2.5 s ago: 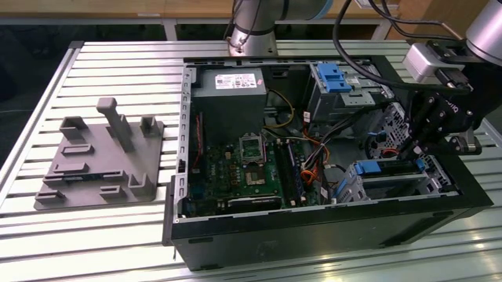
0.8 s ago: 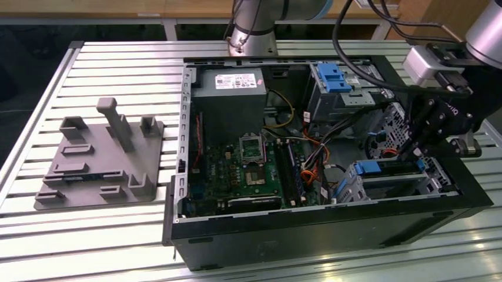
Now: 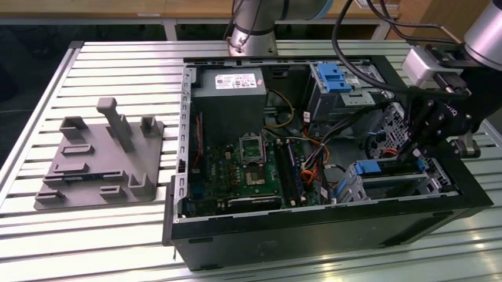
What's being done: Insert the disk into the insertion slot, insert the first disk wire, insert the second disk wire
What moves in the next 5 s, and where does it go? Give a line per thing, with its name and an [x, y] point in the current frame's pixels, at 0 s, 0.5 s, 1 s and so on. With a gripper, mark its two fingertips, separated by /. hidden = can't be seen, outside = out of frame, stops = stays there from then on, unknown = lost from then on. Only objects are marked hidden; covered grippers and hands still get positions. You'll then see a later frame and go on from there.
gripper: [404, 156]/[406, 160] [403, 157]/[405, 160] [403, 157]/[405, 161] [402, 158]/[404, 162] [402, 159]/[404, 162] [401, 160]/[403, 163] [400, 158]/[404, 165] [403, 151]/[409, 162] [410, 142]/[417, 153] [412, 139]/[419, 149] [413, 139]/[419, 149]

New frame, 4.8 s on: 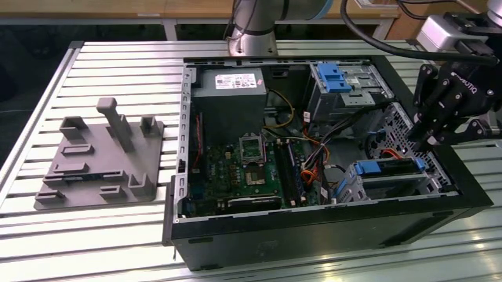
gripper: [413, 139]/[419, 149] [413, 139]/[420, 150] [413, 139]/[420, 150] [413, 139]/[420, 149] [407, 129]/[413, 139] [401, 120]/[407, 129] [399, 118]/[408, 130] [397, 118]/[411, 135] [399, 123]/[416, 141] [394, 125]/[411, 142] [385, 123]/[401, 141]

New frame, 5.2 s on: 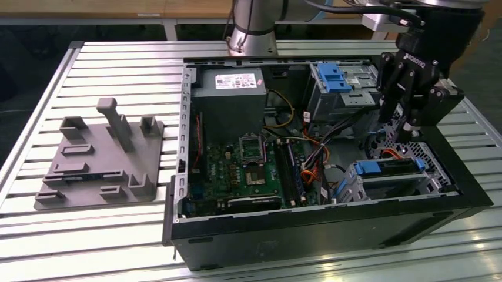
gripper: [382, 123]/[398, 140] [379, 123]/[395, 139] [380, 125]/[397, 141] [378, 126]/[396, 141] [379, 127]/[392, 137] [377, 129]/[389, 138] [376, 131]/[388, 140] stops

